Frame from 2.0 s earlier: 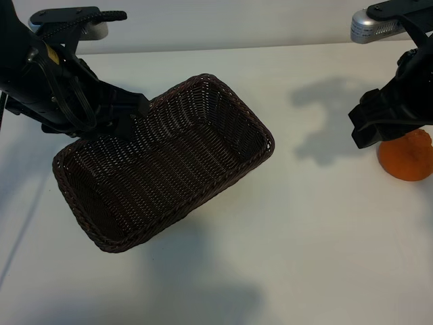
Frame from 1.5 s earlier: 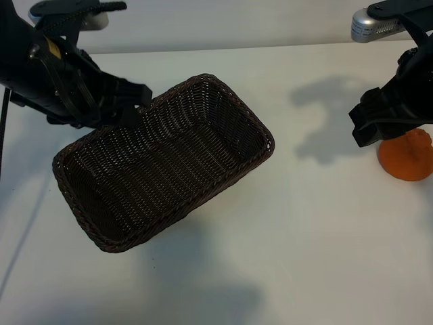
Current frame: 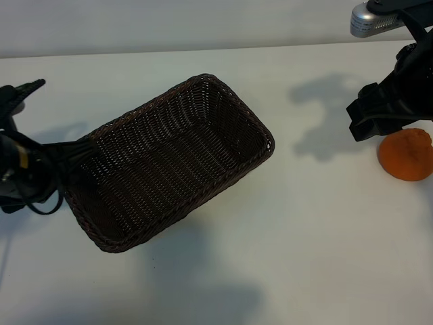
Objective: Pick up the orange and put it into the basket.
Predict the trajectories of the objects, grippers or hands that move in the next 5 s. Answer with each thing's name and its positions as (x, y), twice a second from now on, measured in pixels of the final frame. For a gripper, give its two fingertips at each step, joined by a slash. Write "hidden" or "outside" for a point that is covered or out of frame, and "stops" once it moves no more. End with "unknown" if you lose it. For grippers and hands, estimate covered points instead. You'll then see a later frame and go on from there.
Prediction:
dark brown wicker basket: (163, 162) (163, 162) (164, 162) (164, 162) (164, 162) (164, 162) (167, 163) (179, 172) (178, 179) (172, 180) (186, 168)
robot's left gripper: (40, 190)/(73, 176) (50, 188)/(81, 174) (66, 191)/(95, 177) (72, 195)/(102, 181) (73, 196)/(107, 179) (73, 208)/(107, 193) (85, 214)/(117, 200) (97, 204)/(118, 194) (95, 187)/(116, 176) (79, 168)/(99, 156) (100, 146)/(118, 134)

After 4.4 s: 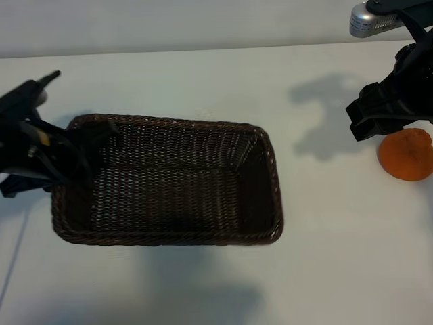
dark brown wicker basket: (168, 181) (182, 176) (196, 142) (219, 123) (236, 127) (237, 129) (240, 133) (243, 136) stops
robot's left gripper: (82, 171)/(102, 159) (98, 155)/(117, 143) (114, 126)/(131, 113) (145, 106)/(160, 93) (162, 116)/(176, 103) (161, 119)/(175, 106) (163, 124)/(181, 108) (166, 128)/(191, 106) (144, 135)/(172, 116) (126, 129)/(156, 113) (73, 107)/(110, 99)
robot's right gripper: (358, 132)/(391, 121) (358, 131)/(391, 121) (358, 131)/(391, 121) (358, 131)/(391, 120) (358, 131)/(391, 120) (358, 131)/(391, 120) (358, 131)/(391, 120) (359, 131)/(392, 120) (359, 132)/(392, 121) (359, 131)/(392, 120) (367, 130)/(401, 118)

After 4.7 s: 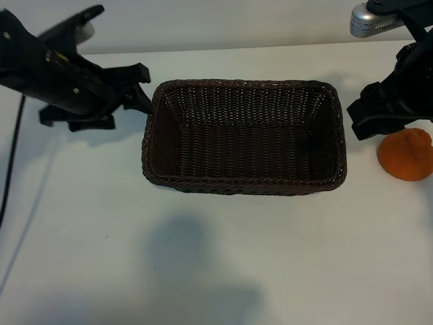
orange: (406, 154) (406, 154) (406, 154) (406, 154) (406, 154) (406, 154) (406, 154) (406, 154) (406, 154) (406, 154) (412, 145)
robot's left gripper: (119, 121)/(151, 107) (38, 102)/(76, 94) outside outside outside outside outside outside outside stops
robot's right gripper: (359, 131)/(392, 120) (368, 130)/(402, 118) (368, 130)/(402, 118) (368, 130)/(402, 118) (368, 129)/(402, 117) (367, 127)/(401, 116) (365, 118)/(400, 107) (387, 111)/(421, 104) (410, 126)/outside (399, 148)/(428, 146) (413, 146)/(418, 146)

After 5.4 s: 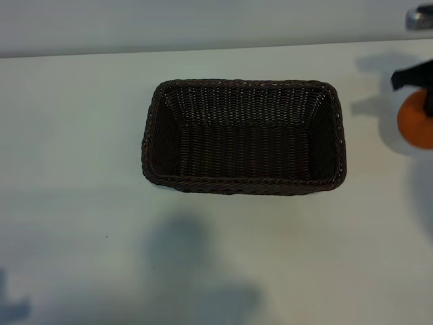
orange: (426, 119) (432, 94) (350, 113) (280, 131) (271, 150) (271, 157) stops
robot's right gripper: (430, 109)/outside outside (348, 101)/(353, 100) (282, 122)/(286, 120) (269, 146)/(273, 144) (267, 150)/(276, 145) (252, 131)/(283, 116) (251, 96)/(279, 82) (354, 54)/(386, 47) outside outside

